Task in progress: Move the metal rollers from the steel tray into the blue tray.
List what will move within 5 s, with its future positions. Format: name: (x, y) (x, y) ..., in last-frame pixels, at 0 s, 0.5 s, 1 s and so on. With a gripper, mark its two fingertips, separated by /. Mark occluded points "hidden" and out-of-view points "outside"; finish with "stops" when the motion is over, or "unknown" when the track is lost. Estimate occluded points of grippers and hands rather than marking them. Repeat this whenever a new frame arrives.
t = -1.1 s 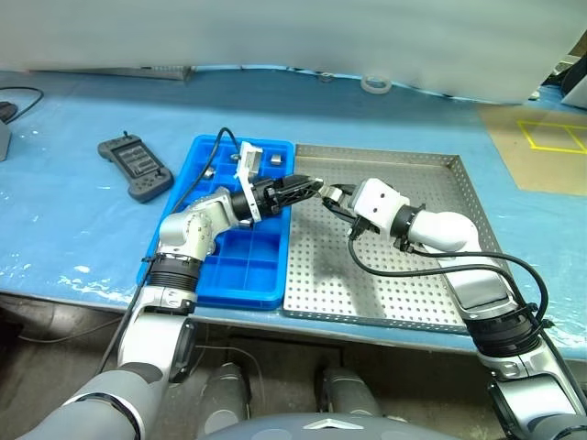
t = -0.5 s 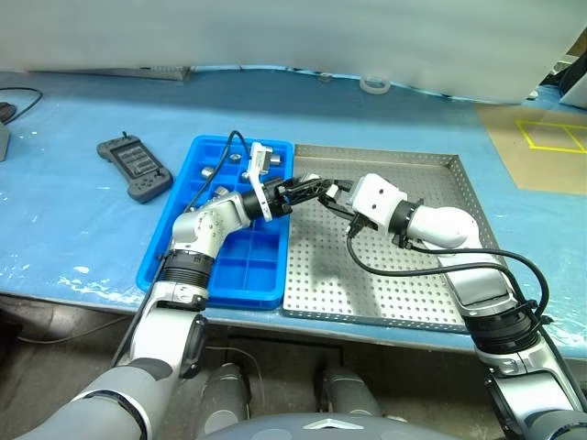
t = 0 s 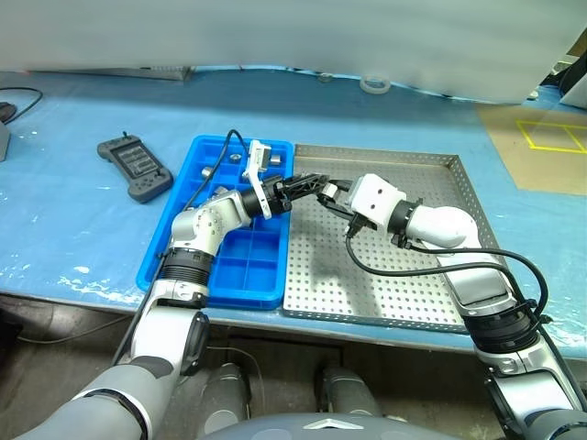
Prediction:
metal roller: (305, 180) (285, 177) (242, 190) (253, 236) (247, 243) (241, 248) (243, 249) (247, 248) (250, 246) stops
metal roller: (330, 191) (328, 192) (346, 204) (347, 206) (347, 206) (331, 211) (297, 225) (284, 241) (274, 252) (272, 246) (277, 244)
left gripper: (317, 175)/(329, 178) (301, 172)/(311, 177) (258, 184)/(265, 194) (269, 228)/(276, 247) (271, 225)/(280, 252) (253, 200)/(264, 223) (217, 160)/(234, 180) (215, 172)/(232, 189) (214, 181)/(232, 196) (218, 182)/(236, 197) (221, 181)/(239, 195)
right gripper: (327, 181)/(316, 197) (327, 181)/(315, 198) (345, 196)/(337, 210) (346, 198)/(338, 213) (346, 198)/(338, 213) (329, 203)/(322, 219) (294, 216)/(292, 236) (283, 231)/(278, 251) (274, 241)/(267, 262) (272, 234)/(265, 256) (268, 223)/(272, 255)

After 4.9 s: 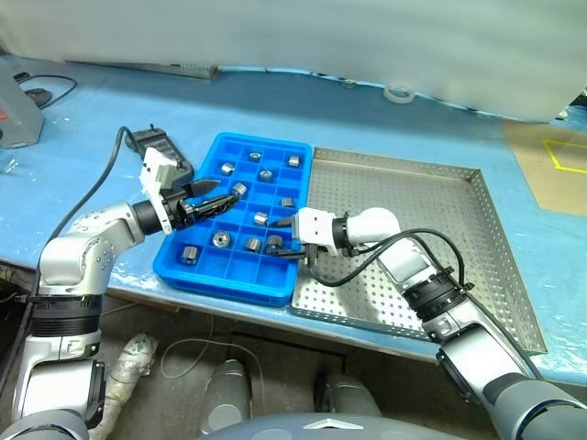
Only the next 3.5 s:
left gripper: (221, 181)/(239, 196) (214, 173)/(233, 187) (205, 163)/(225, 177) (210, 160)/(230, 174) (220, 165)/(240, 179) (233, 168)/(253, 183) (258, 172)/(277, 188) (272, 172)/(290, 188)
right gripper: (270, 225)/(266, 252) (301, 200)/(297, 228) (344, 171)/(328, 193) (384, 151)/(361, 169) (388, 150)/(363, 167) (390, 152)/(366, 169) (393, 166)/(368, 182) (395, 169)/(370, 185)

